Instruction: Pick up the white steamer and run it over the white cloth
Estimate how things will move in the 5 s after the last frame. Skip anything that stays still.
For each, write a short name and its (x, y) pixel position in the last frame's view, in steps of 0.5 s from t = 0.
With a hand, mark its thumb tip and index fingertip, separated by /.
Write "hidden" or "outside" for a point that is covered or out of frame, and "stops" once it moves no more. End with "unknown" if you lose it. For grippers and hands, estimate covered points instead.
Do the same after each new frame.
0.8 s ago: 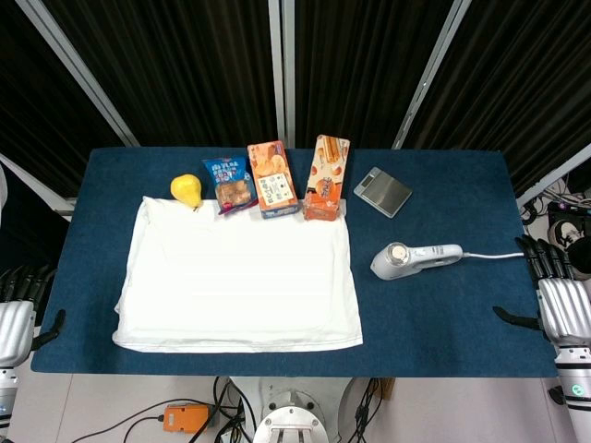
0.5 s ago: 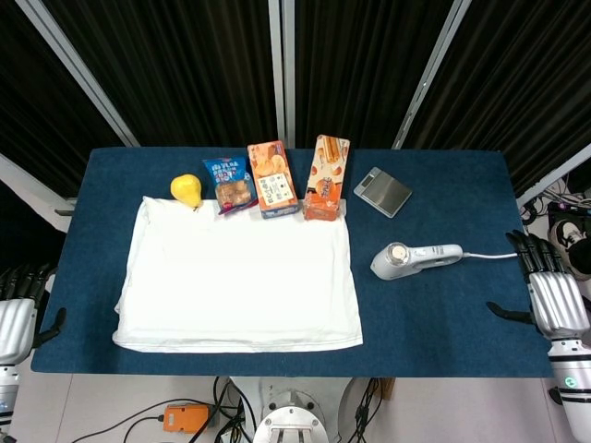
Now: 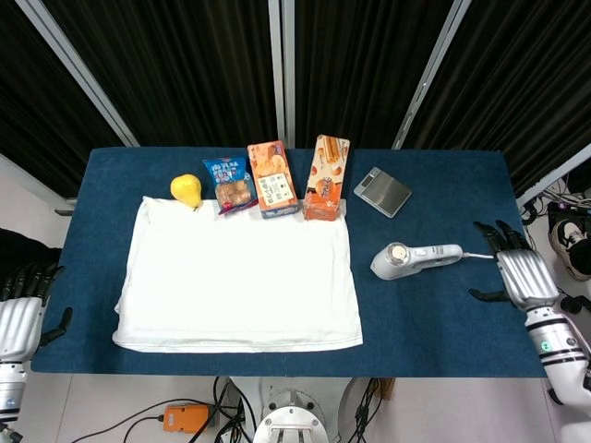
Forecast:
white handheld steamer: (413, 259) (413, 259) (413, 259) (413, 259) (411, 257) (408, 254) (403, 250) (356, 243) (331, 243) (315, 253) (303, 270)
left robot hand: (70, 308)/(64, 267) (70, 308)/(64, 267) (69, 309)/(62, 268) (68, 310)/(61, 269) (67, 310)/(61, 269) (67, 310)/(60, 269) (67, 309)/(61, 269) (106, 310)/(107, 269) (174, 316)/(180, 288) (189, 323)/(195, 297) (190, 325)/(196, 300)
right robot hand: (469, 291)/(475, 222) (449, 271)/(439, 225) (433, 267)/(424, 228) (421, 261)/(413, 230) (418, 259)/(412, 236) (416, 257)/(411, 236) (412, 254)/(406, 234) (365, 245)/(356, 222) (339, 245)/(329, 221) (323, 253)/(312, 230) (312, 272)/(300, 250)

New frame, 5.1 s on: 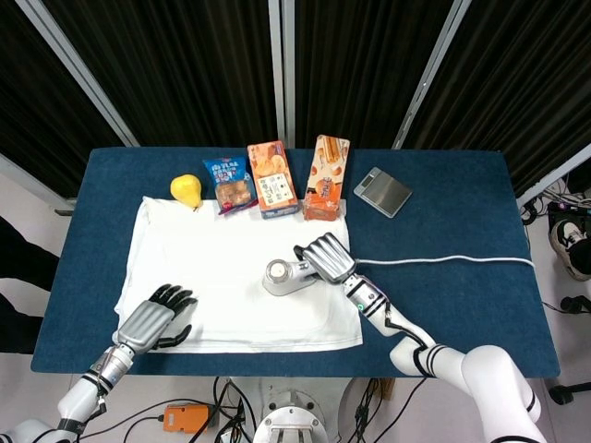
white handheld steamer: (301, 273) (307, 275) (299, 258) (297, 284) (299, 292) (304, 271) (300, 276) (319, 271) (346, 264) (391, 256) (414, 252)
left robot hand: (190, 326)/(197, 300) (192, 326)/(198, 300) (192, 326)/(199, 300) (192, 326)/(199, 300) (192, 325)/(199, 300) (194, 325)/(199, 300) (194, 325)/(200, 299) (195, 325)/(200, 299) (198, 323)/(203, 297) (185, 307)/(189, 279) (166, 294)/(168, 266)
right robot hand: (310, 276)/(297, 255) (316, 279)/(302, 256) (307, 263)/(295, 241) (307, 287)/(292, 268) (310, 295)/(294, 277) (313, 274)/(298, 254) (309, 279)/(295, 261) (333, 277)/(322, 257) (358, 269)/(348, 248) (404, 262)/(397, 240) (425, 258)/(421, 237)

